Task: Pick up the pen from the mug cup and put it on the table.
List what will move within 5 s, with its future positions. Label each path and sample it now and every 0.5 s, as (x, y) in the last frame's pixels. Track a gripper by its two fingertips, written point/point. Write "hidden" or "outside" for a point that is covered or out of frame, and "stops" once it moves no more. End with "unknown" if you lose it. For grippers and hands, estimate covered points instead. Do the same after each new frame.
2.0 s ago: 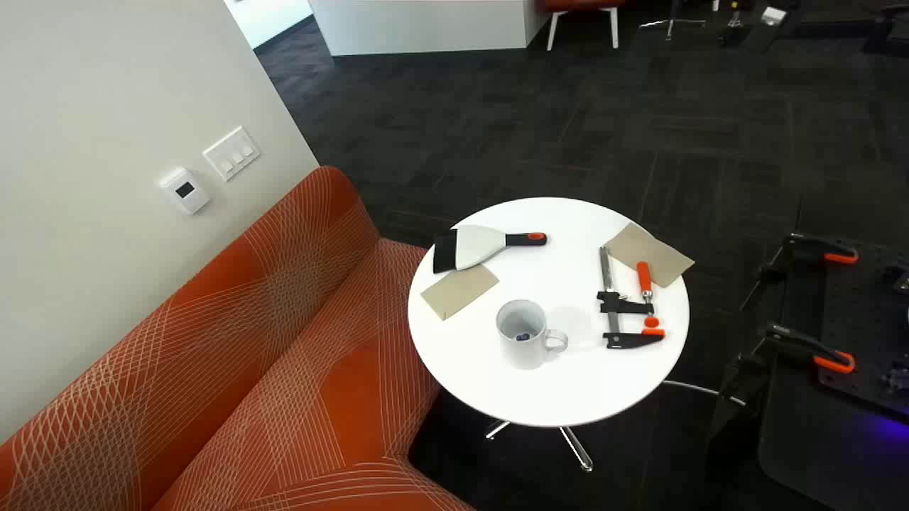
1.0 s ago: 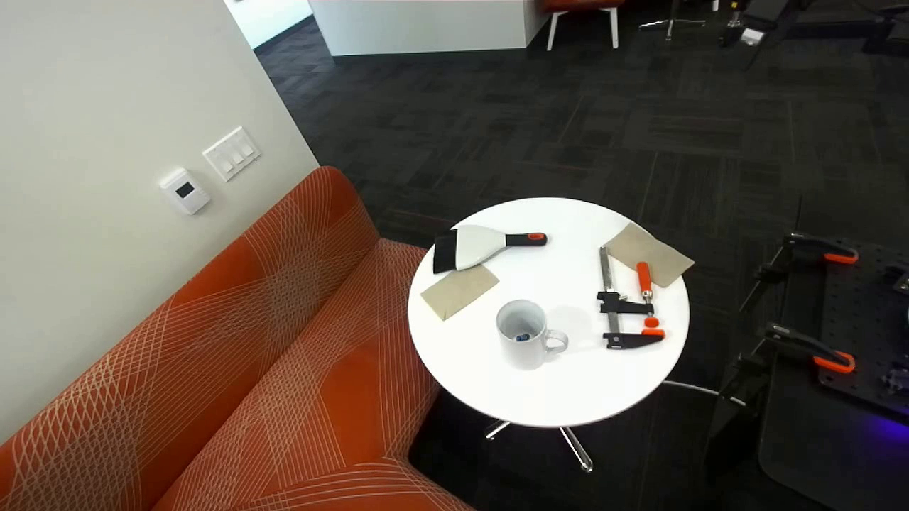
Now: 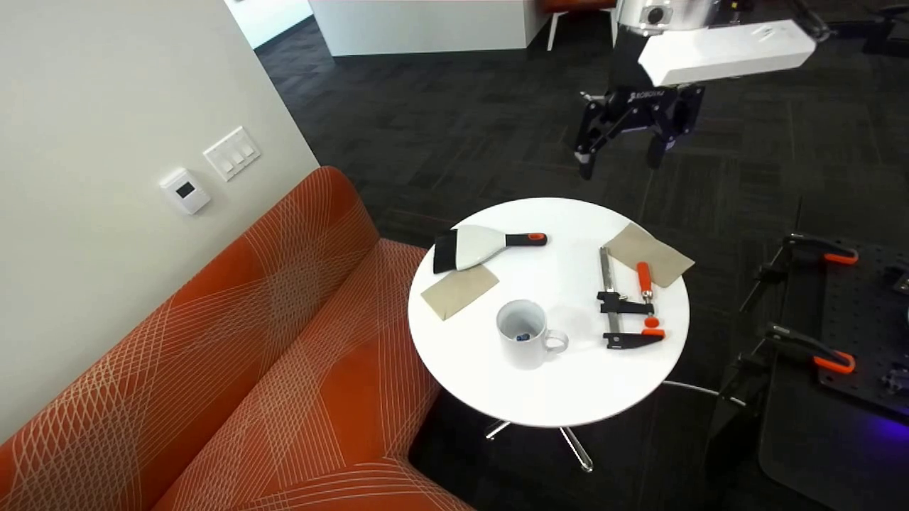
gripper: (646, 162)/(586, 173) (615, 214)/(552, 219) (615, 212)/(552, 218) (608, 221)/(547, 227) (582, 248)/(526, 256) (562, 269)/(508, 278) (543, 290)/(507, 296) (532, 303)/(512, 306) (532, 312)/(512, 316) (531, 317)/(513, 321) (530, 323)/(514, 326)

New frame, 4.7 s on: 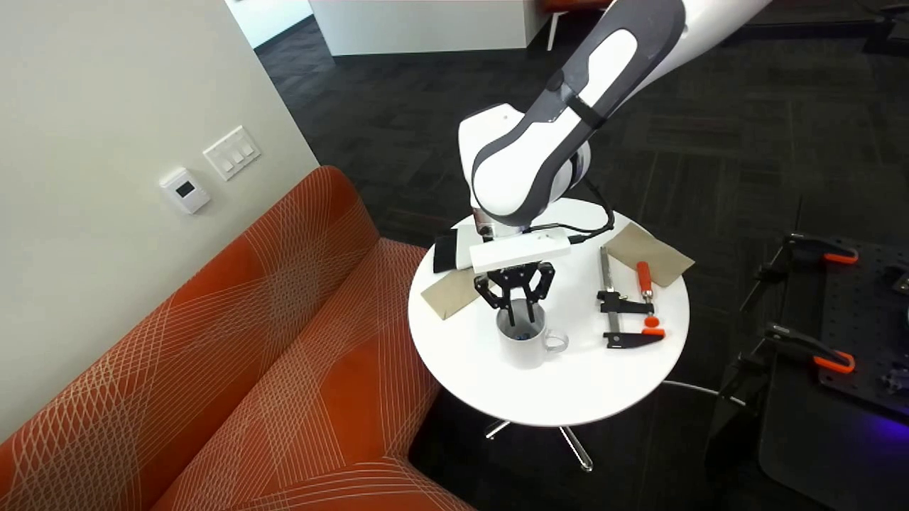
blue pen: (523, 338) (523, 338) (523, 338) (523, 338) (521, 339) (520, 334) (524, 323) (547, 301) (554, 258) (551, 237) (547, 246)
gripper: (531, 319)/(513, 323) (531, 325)/(514, 328) (532, 330)/(516, 334) (534, 334)/(517, 339) (532, 338)/(516, 342) (523, 337)/(517, 338) (524, 322)/(517, 324) (547, 300)/(539, 302) (561, 256)/(553, 257) (552, 225)/(545, 226) (550, 243)/(544, 243)

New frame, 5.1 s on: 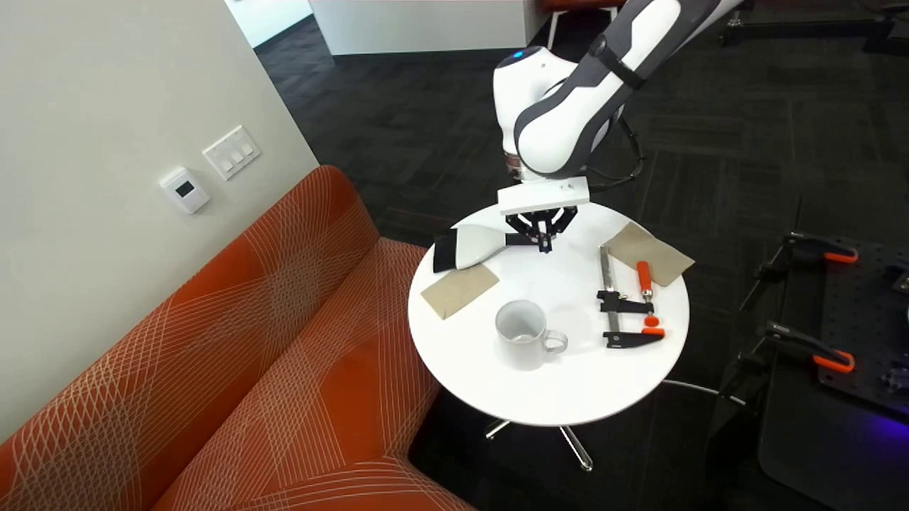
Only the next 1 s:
blue pen: (545, 251) (537, 267) (547, 280)
gripper: (549, 248)/(543, 249) (542, 264)/(536, 265) (542, 267)/(518, 271)

